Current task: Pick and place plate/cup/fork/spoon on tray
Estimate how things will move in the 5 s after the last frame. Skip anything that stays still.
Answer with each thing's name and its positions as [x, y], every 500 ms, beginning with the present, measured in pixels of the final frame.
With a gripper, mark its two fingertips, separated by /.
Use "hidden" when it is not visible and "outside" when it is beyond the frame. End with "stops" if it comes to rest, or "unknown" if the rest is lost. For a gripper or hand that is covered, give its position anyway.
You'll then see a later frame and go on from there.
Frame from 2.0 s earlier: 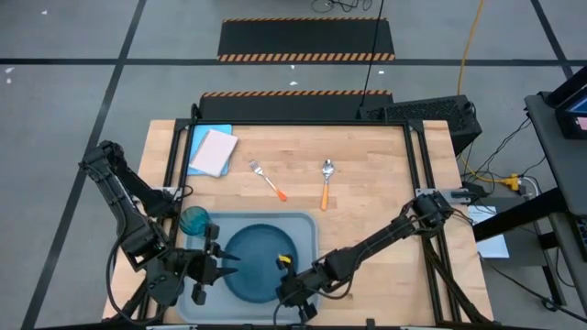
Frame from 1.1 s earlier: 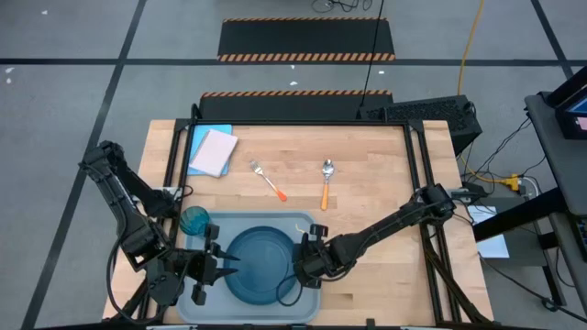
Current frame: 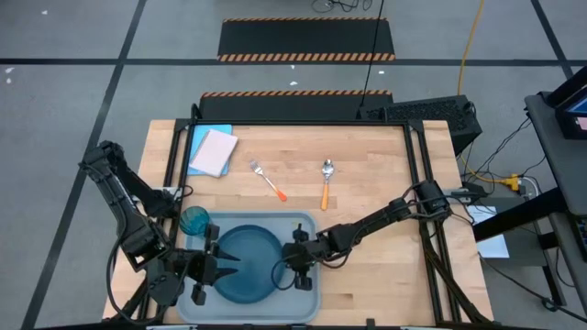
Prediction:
robot's left gripper: [241, 260]/[239, 270] [242, 259]/[240, 269] [249, 238]/[248, 247] [250, 223]/[250, 231] [250, 215]/[251, 223] [241, 206]/[242, 214] [243, 203]/[244, 211] [245, 205]/[246, 213] [249, 207]/[250, 216] stops
robot's right gripper: [285, 267]/[285, 267] [289, 261]/[289, 261] [301, 236]/[301, 235] [309, 207]/[311, 203] [311, 184]/[316, 180] [280, 181]/[285, 176] [265, 181]/[271, 173] [267, 185]/[273, 177] [268, 186]/[274, 178] [272, 182]/[273, 181] [274, 180]/[274, 180]

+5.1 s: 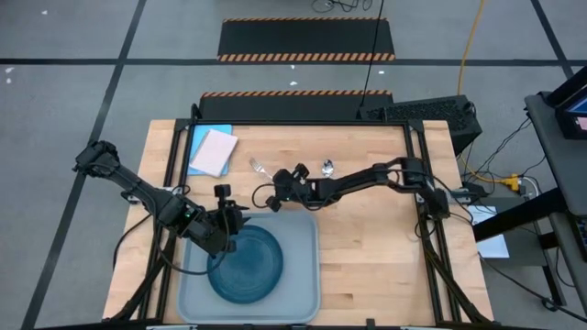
fork with orange handle: [271, 178] [277, 201] [283, 225] [288, 244] [288, 243] [290, 245] [291, 248] [287, 254] [283, 260] [282, 254] [280, 243]
robot's left gripper: [250, 208]/[251, 216] [249, 208]/[251, 217] [247, 218]/[248, 226] [246, 223]/[247, 232] [259, 239]/[260, 248] [277, 244]/[278, 254] [291, 236]/[296, 253] [301, 239]/[303, 243] [300, 251]/[300, 251] [298, 259]/[298, 259] [294, 239]/[294, 239]
robot's right gripper: [274, 180]/[274, 179] [279, 204]/[279, 204] [287, 239]/[287, 239] [294, 253]/[294, 253] [293, 250]/[294, 250] [296, 246]/[296, 245] [298, 248]/[298, 248] [295, 248]/[295, 247] [289, 263]/[290, 262] [289, 275]/[293, 265] [281, 253]/[287, 243]

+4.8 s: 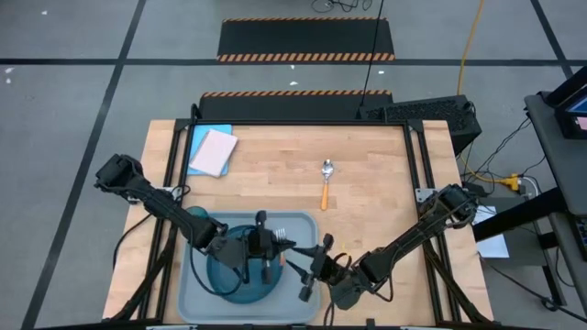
fork with orange handle: [282, 247] [279, 238] [280, 238] [276, 250] [289, 261] [310, 256] [313, 247] [311, 242] [307, 245] [303, 252] [300, 260]
robot's left gripper: [296, 243]/[296, 243] [294, 230]/[294, 230] [296, 233]/[296, 233] [295, 243]/[296, 248] [280, 255]/[279, 269] [280, 251]/[281, 266] [294, 232]/[302, 252] [307, 222]/[312, 236] [310, 234]/[311, 241] [304, 265]/[302, 273] [302, 269]/[300, 277]
robot's right gripper: [286, 259]/[292, 249] [280, 244]/[287, 234] [276, 243]/[280, 236] [275, 248]/[275, 248] [284, 269]/[284, 269] [315, 245]/[315, 245] [312, 241]/[312, 241] [313, 237]/[313, 237] [308, 239]/[308, 239] [294, 275]/[295, 265] [292, 274]/[292, 269]

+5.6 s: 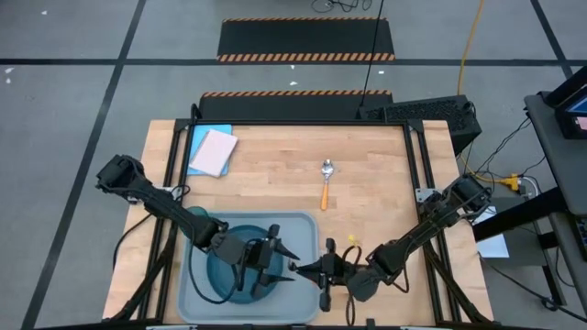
fork with orange handle: [295, 270] [287, 268] [282, 267] [289, 264] [292, 263] [290, 265] [288, 266] stops
robot's left gripper: [299, 262]/[294, 282] [280, 252]/[278, 270] [277, 257]/[275, 272] [275, 266]/[272, 282] [275, 265]/[272, 281] [275, 265]/[272, 281] [275, 265]/[272, 281] [275, 266]/[272, 281] [267, 279]/[263, 295] [252, 296]/[249, 311] [252, 295]/[251, 300]
robot's right gripper: [297, 270]/[297, 270] [298, 266]/[298, 266] [278, 266]/[279, 266] [286, 257]/[286, 257] [288, 255]/[288, 255] [287, 257]/[287, 257] [285, 258]/[288, 256] [284, 262]/[288, 260] [288, 286]/[291, 282] [289, 292]/[290, 292] [289, 288]/[289, 288]

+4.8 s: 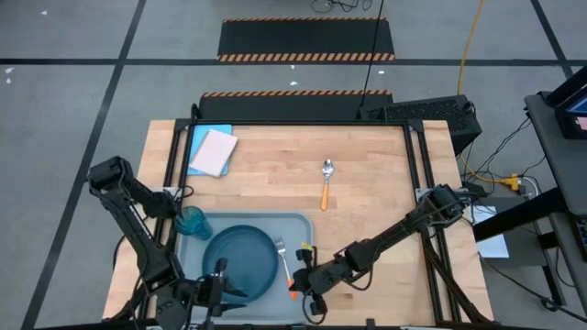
fork with orange handle: [286, 269] [286, 267] [284, 263] [283, 257] [283, 258] [283, 258] [282, 260] [283, 262] stops
robot's left gripper: [248, 298]/[247, 306] [257, 289]/[257, 291] [258, 288]/[258, 290] [257, 290]/[256, 292] [254, 293]/[254, 296] [254, 292]/[254, 294] [255, 293]/[254, 295] [255, 293]/[254, 295] [255, 293]/[254, 295] [255, 293]/[254, 295] [267, 275]/[267, 277]
robot's right gripper: [290, 290]/[290, 290] [291, 288]/[291, 288] [287, 285]/[287, 285] [282, 277]/[282, 277] [276, 232]/[276, 232] [278, 238]/[278, 238] [283, 239]/[283, 239] [285, 243]/[285, 243] [282, 243]/[282, 243] [287, 233]/[287, 233] [313, 193]/[316, 191]

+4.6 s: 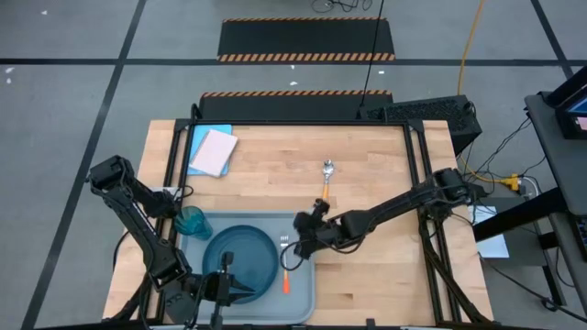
spoon with orange handle: [326, 184] [326, 184] [326, 184] [328, 184] [331, 183] [328, 194] [322, 208] [317, 228] [315, 237] stops
robot's left gripper: [255, 293]/[255, 295] [272, 267]/[272, 269] [279, 258]/[279, 260] [278, 259]/[278, 261] [278, 259]/[278, 261] [278, 259]/[278, 261] [280, 255]/[280, 257] [296, 254]/[296, 265] [315, 247]/[319, 268] [319, 242]/[324, 259] [324, 243]/[328, 256]
robot's right gripper: [294, 224]/[294, 224] [314, 188]/[319, 185] [317, 181]/[330, 177] [323, 184]/[333, 180] [330, 182]/[335, 179] [328, 186]/[330, 185] [321, 208]/[322, 206] [319, 231]/[320, 229] [314, 243]/[314, 240] stops

